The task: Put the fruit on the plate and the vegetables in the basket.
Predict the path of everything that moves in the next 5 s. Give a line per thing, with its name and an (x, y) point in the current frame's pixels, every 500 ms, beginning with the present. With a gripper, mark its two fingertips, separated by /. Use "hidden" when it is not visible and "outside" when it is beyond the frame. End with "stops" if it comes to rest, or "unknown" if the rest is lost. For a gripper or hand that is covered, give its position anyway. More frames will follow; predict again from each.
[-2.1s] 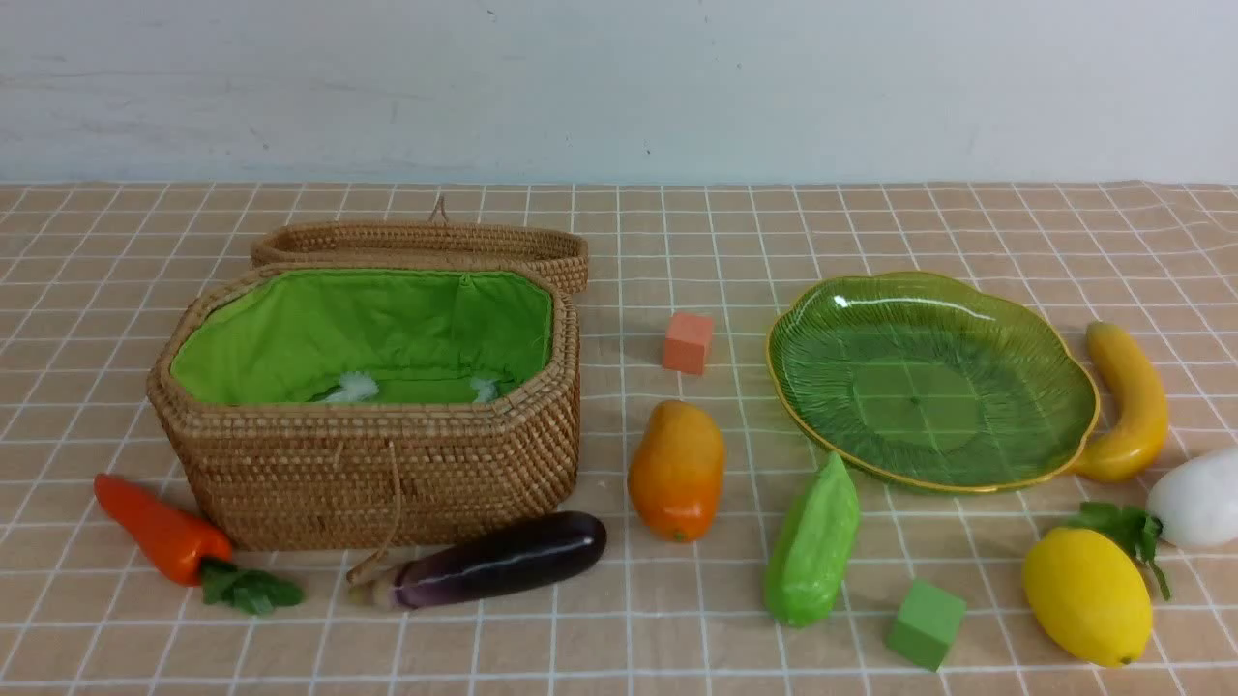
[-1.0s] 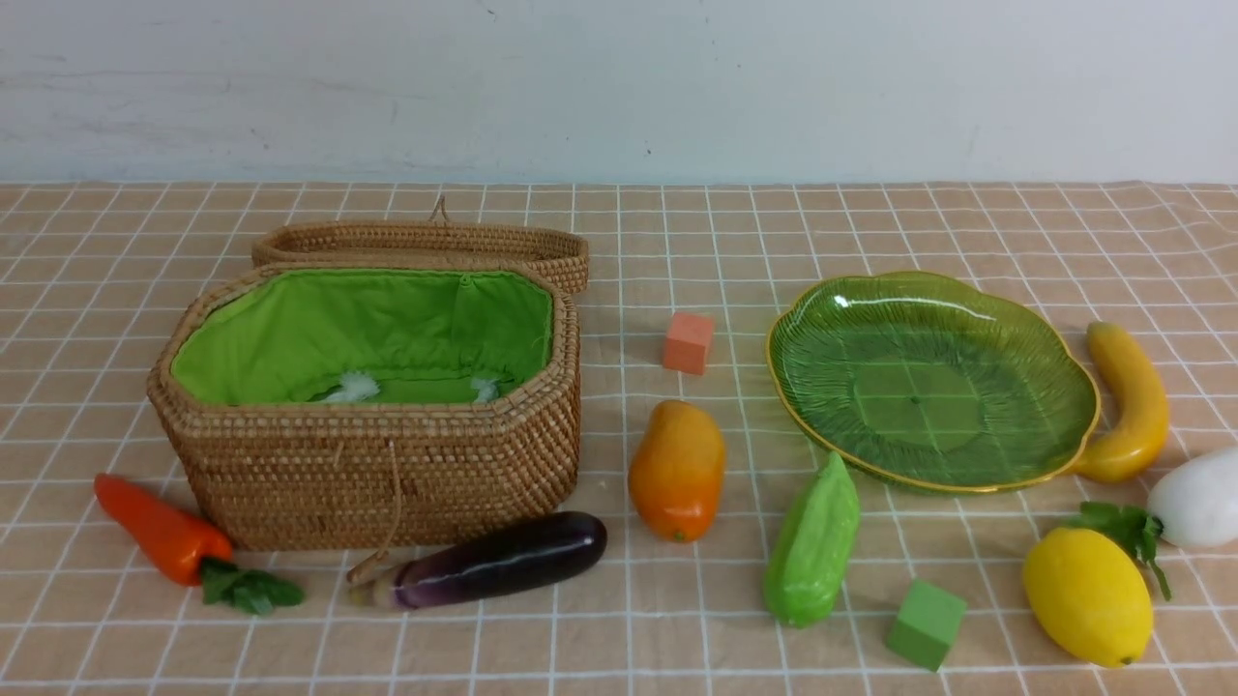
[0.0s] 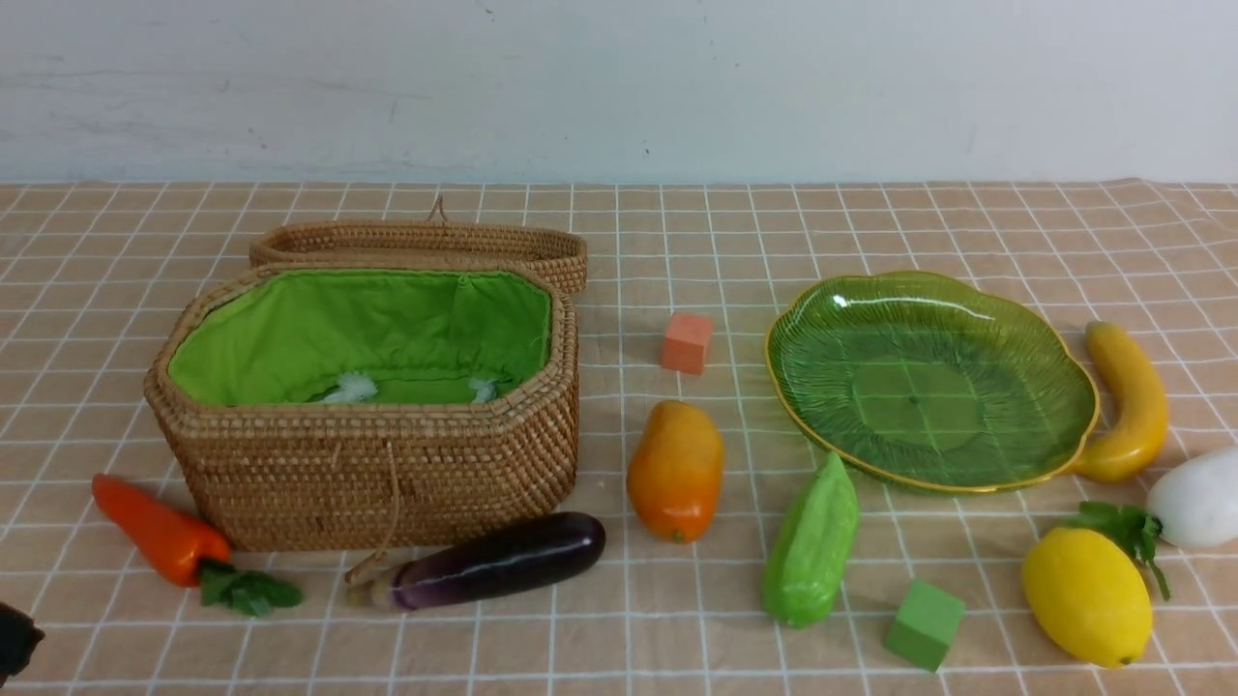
orange carrot with green leaves: (186, 545) (186, 545) (186, 545) (186, 545) (186, 545) (186, 545) (187, 551) (115, 599) (96, 414) (318, 278) (453, 385)
robot's left gripper: outside/(4, 619) outside (111, 620)/(111, 620) (31, 581)/(31, 581) (88, 499)/(113, 480) (83, 524)/(138, 481) (88, 529)/(146, 493) (66, 557)/(101, 538) (30, 204)/(75, 214) (477, 219)/(487, 253) (457, 193)/(500, 286)

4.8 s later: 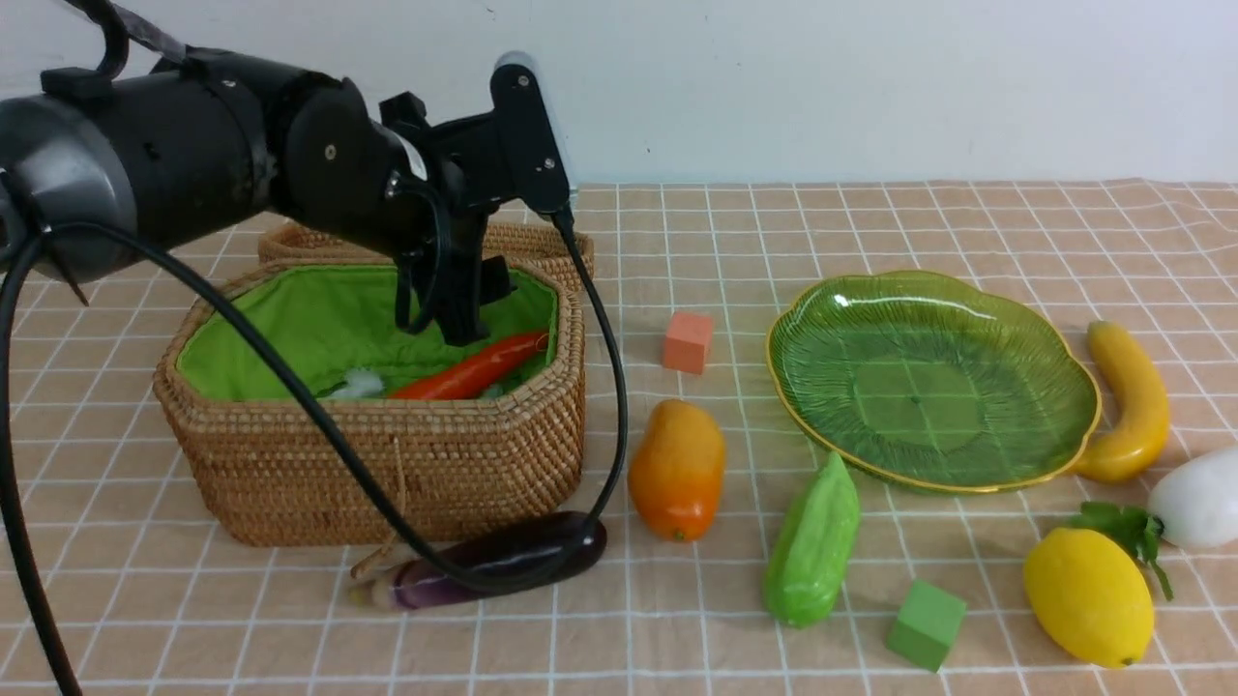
purple eggplant: (491, 563) (491, 563) (491, 563) (491, 563) (470, 574) (470, 642) (463, 627) (431, 517) (382, 344) (377, 321) (402, 367)
robot's left gripper: (484, 214)/(504, 286) (462, 307)/(481, 321) (546, 558)/(567, 596) (591, 515)/(611, 603) (561, 521)/(586, 604) (582, 572)/(600, 654) (505, 525)/(535, 607) (501, 604)/(523, 672) (462, 335)/(501, 408) (394, 213)/(447, 293) (534, 342)/(573, 357)

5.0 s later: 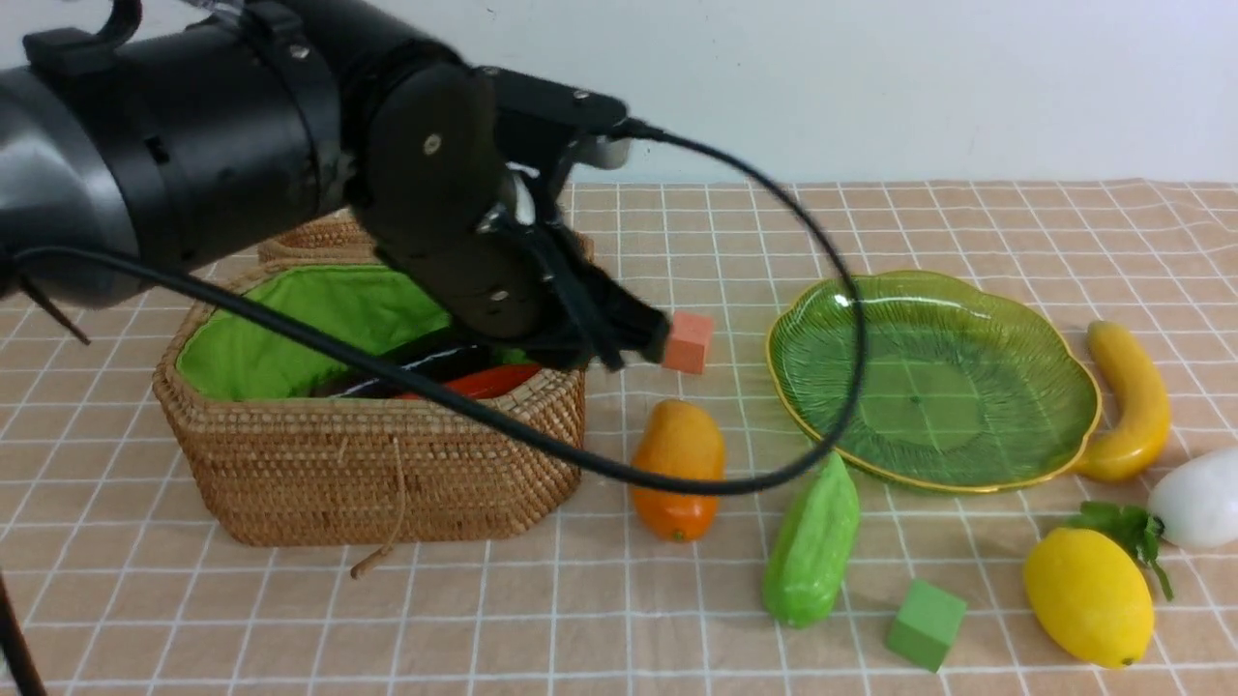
orange mango: (677, 470) (677, 470) (685, 450) (843, 382) (934, 381) (983, 413) (982, 413) (975, 409) (971, 406) (966, 404) (961, 406)
green bitter gourd: (812, 543) (812, 543) (812, 543) (812, 543) (812, 543) (812, 543) (812, 543) (811, 532) (810, 518) (755, 478) (487, 336)
robot's left gripper: (534, 342)/(573, 357) (677, 442)/(744, 480) (658, 438)/(724, 479) (889, 247)/(975, 276) (914, 346)/(999, 383) (839, 344)/(906, 371) (693, 290)/(693, 290) (189, 488)/(189, 488) (12, 580)/(12, 580) (39, 559)/(39, 559) (30, 539)/(30, 539)
robot's right gripper: outside outside outside outside outside outside outside (884, 520)/(941, 519) (770, 550)/(855, 550) (723, 447)/(788, 439) (405, 308)/(451, 267)

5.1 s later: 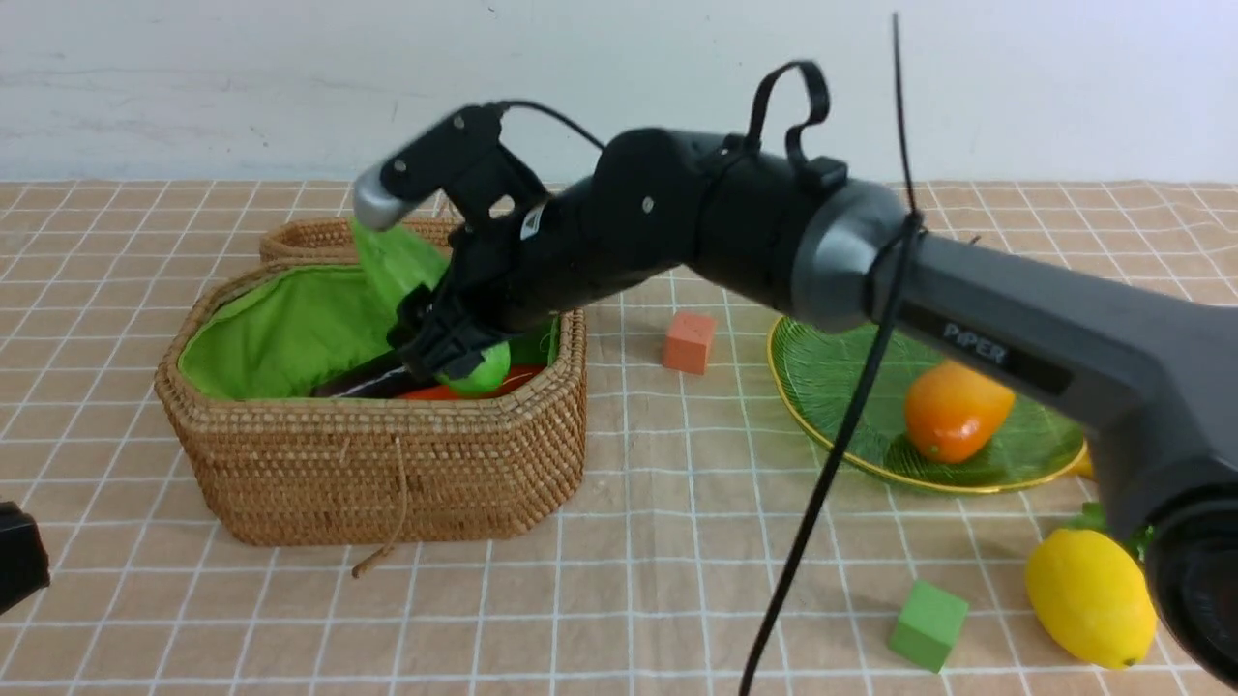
yellow lemon: (1087, 595) (1087, 595) (1087, 595) (1047, 497) (1007, 399) (938, 321) (856, 348) (838, 354) stops
white radish with green leaves: (1190, 507) (1190, 507) (1190, 507) (1190, 507) (1190, 507) (1190, 507) (1190, 507) (1193, 510) (1213, 530) (1155, 371) (429, 101)
robot's left gripper: (30, 539)/(30, 539) (30, 538)/(30, 538) (29, 529)/(29, 530) (32, 539)/(33, 541) (34, 547)/(37, 549) (31, 525)/(35, 528) (31, 523)/(35, 527) (30, 521)/(36, 527) (29, 525)/(37, 533) (27, 519)/(36, 529) outside
robot's right gripper: (401, 343)/(457, 290) (712, 188)/(760, 166) (1196, 501)/outside (1022, 567)/(1126, 558) (1025, 581)/(1117, 576) (890, 288)/(964, 292) (877, 251)/(960, 247) outside (1185, 484)/outside (1187, 386)/outside (376, 156)/(441, 108)

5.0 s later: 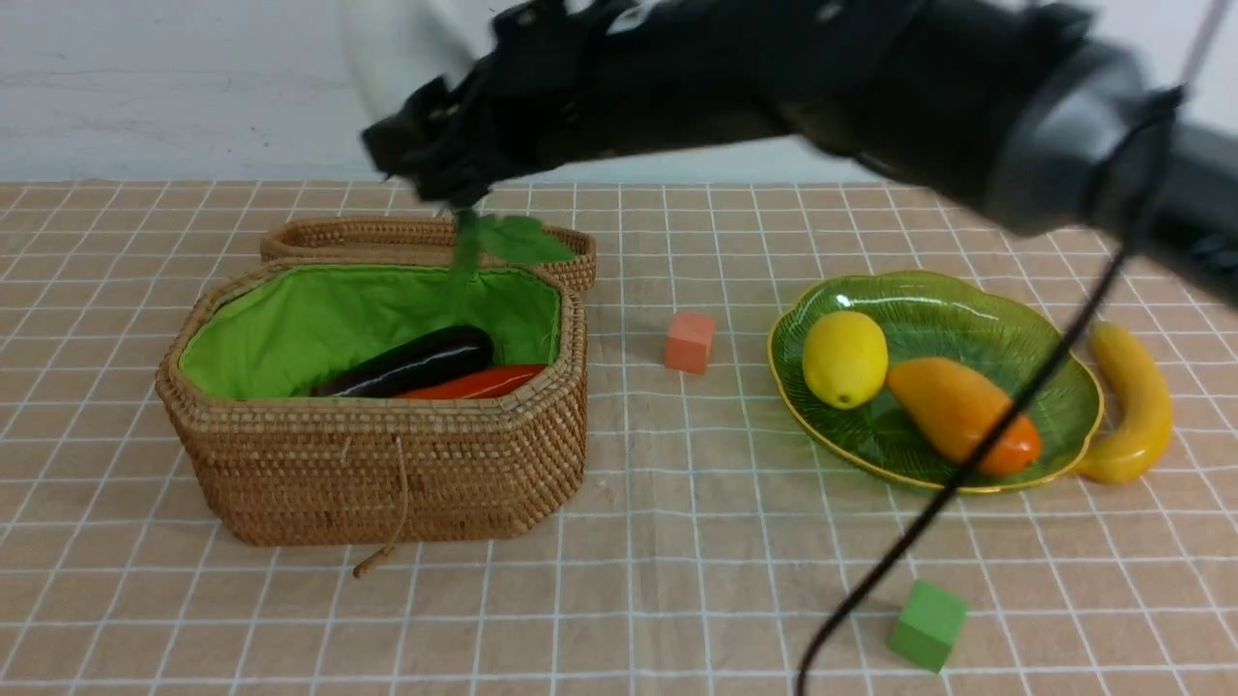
white radish with green leaves: (429, 101) (393, 358) (360, 362) stops
yellow banana: (1134, 406) (1134, 406) (1134, 406) (1139, 409) (1135, 343) (1089, 256) (1017, 307) (958, 348) stops
robot's left gripper: outside outside outside outside outside outside outside outside (27, 641)/(27, 641) (68, 678)/(68, 678) (62, 692)/(62, 692)
robot's right gripper: (376, 156)/(441, 108) (347, 266)/(423, 201) (1169, 176)/(1180, 175) (1144, 373)/(1217, 393) (1135, 409)/(1181, 419) (1004, 272)/(1032, 252) (992, 319)/(1032, 277) (1148, 198)/(1153, 196) outside outside outside

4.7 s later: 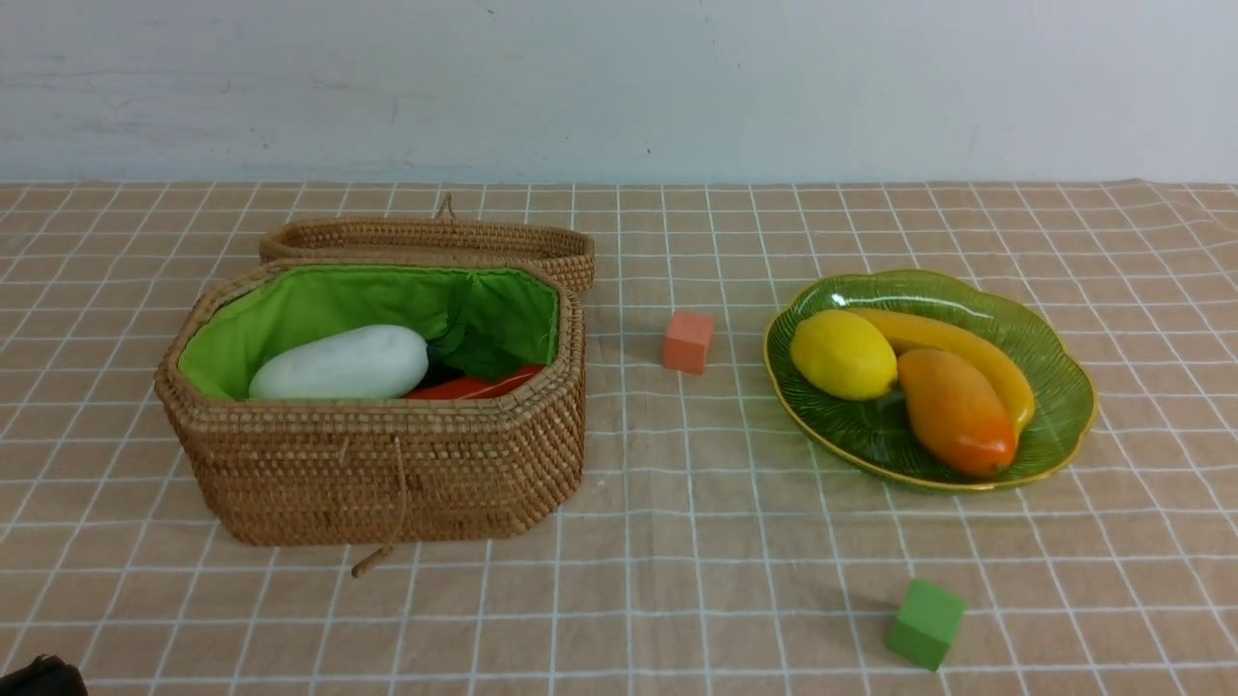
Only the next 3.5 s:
robot's left gripper: (65, 686)/(65, 686) (61, 693)/(62, 694) outside (58, 694)/outside (15, 630)/(15, 630) outside stops

